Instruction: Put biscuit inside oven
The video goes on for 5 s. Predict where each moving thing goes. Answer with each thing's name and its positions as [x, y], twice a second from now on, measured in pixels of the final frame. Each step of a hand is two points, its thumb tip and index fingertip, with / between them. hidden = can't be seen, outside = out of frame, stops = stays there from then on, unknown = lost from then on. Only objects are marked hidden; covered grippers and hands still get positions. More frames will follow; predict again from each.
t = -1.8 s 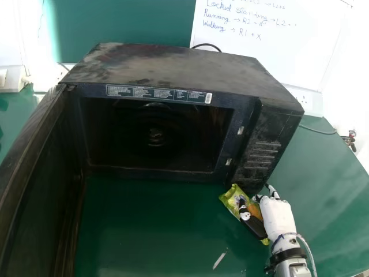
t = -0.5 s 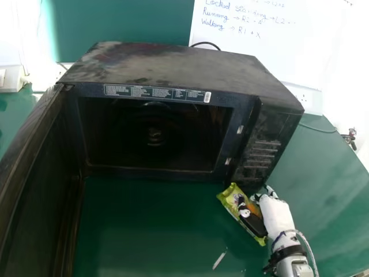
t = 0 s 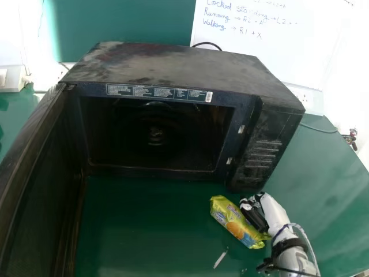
green biscuit packet: [238, 222] [239, 222] [236, 221] [236, 220] [236, 220] [236, 219] [238, 218] [240, 217] [241, 216] stops
right robot hand: [242, 199]/[248, 202] [242, 199]/[248, 201] [219, 228]/[238, 207] [218, 230]/[239, 207] [220, 231]/[241, 207] [223, 233]/[242, 206] [223, 226]/[244, 206] [225, 218]/[245, 205] [231, 210]/[247, 204] [237, 203]/[249, 203] [237, 203]/[249, 203]

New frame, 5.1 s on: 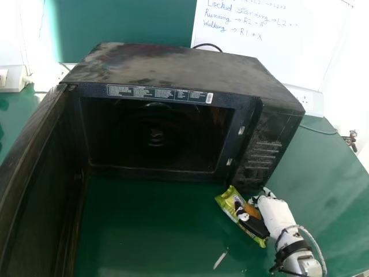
green biscuit packet: [243, 215] [240, 220] [242, 220] [243, 219] [245, 218] [245, 216] [243, 213] [238, 210] [234, 206] [226, 201] [218, 194]
right robot hand: [237, 203]/[248, 203] [221, 219]/[242, 199] [223, 219]/[240, 199] [224, 219]/[239, 200] [227, 216]/[241, 197] [228, 212]/[244, 195] [227, 206]/[244, 193] [224, 198]/[243, 190] [221, 190]/[242, 186] [217, 183]/[236, 184] [213, 173]/[230, 181]

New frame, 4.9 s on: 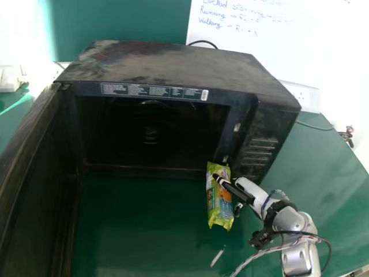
green biscuit packet: [220, 196] [213, 185] [200, 182] [187, 179] [170, 178] [170, 172] [170, 165] [170, 160] [173, 158] [177, 149] [183, 143]
black microwave oven door: [36, 197] [27, 199] [24, 199] [24, 199] [29, 197] [28, 197] [27, 196] [26, 196] [27, 196] [30, 196] [31, 196]
right robot hand: [213, 175]/[232, 182] [211, 163]/[223, 176] [201, 159]/[212, 171] [188, 157]/[198, 168] [170, 156]/[182, 167] [171, 151]/[181, 162] [172, 146]/[180, 157] [173, 141]/[180, 153] [174, 138]/[183, 150] [178, 126]/[189, 139] [184, 119]/[193, 133]

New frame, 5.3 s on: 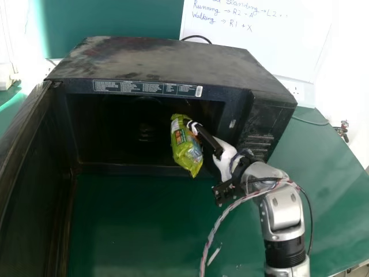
green biscuit packet: [186, 145] [176, 152] [169, 148] [162, 144] [159, 143] [160, 138] [162, 135] [156, 131] [155, 130] [156, 125] [157, 121]
right robot hand: [184, 121]/[194, 135] [174, 130]/[184, 142] [170, 127]/[179, 138] [165, 124]/[175, 135] [163, 122]/[173, 133] [164, 117]/[173, 129] [161, 115]/[171, 126] [158, 109]/[167, 121] [159, 108]/[166, 119] [158, 106]/[166, 115] [158, 104]/[167, 111]

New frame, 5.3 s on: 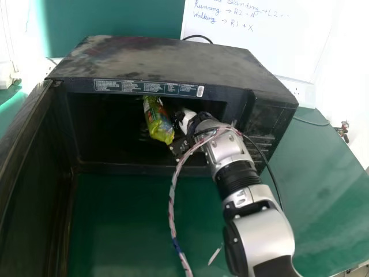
green biscuit packet: [158, 118] [158, 113] [148, 119] [132, 129] [127, 130] stops
right robot hand: [158, 102]/[167, 109] [159, 97]/[167, 103] [148, 97]/[162, 97] [137, 100]/[156, 91] [138, 99]/[156, 90] [140, 105]/[157, 97] [142, 120]/[159, 108] [152, 134]/[169, 118] [169, 146]/[183, 128] [196, 154]/[207, 135] [229, 158]/[237, 139]

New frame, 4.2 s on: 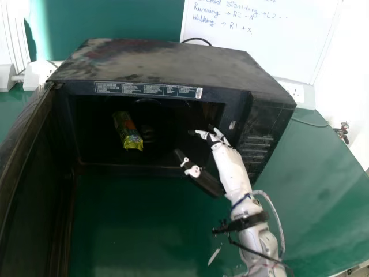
black microwave oven door: [31, 196] [32, 197] [32, 198] [32, 198] [32, 198] [34, 199] [37, 200] [45, 201] [57, 203] [81, 201] [104, 198]
right robot hand: [176, 151]/[189, 132] [209, 155]/[219, 136] [242, 160]/[248, 141] [286, 160]/[277, 148] [310, 158]/[295, 150] [314, 159]/[299, 150] [314, 158]/[301, 150] [316, 158]/[303, 150] stops
left robot hand: outside outside outside outside outside outside outside outside [7, 254]/[29, 171] [25, 260]/[49, 175] [40, 266]/[67, 181]

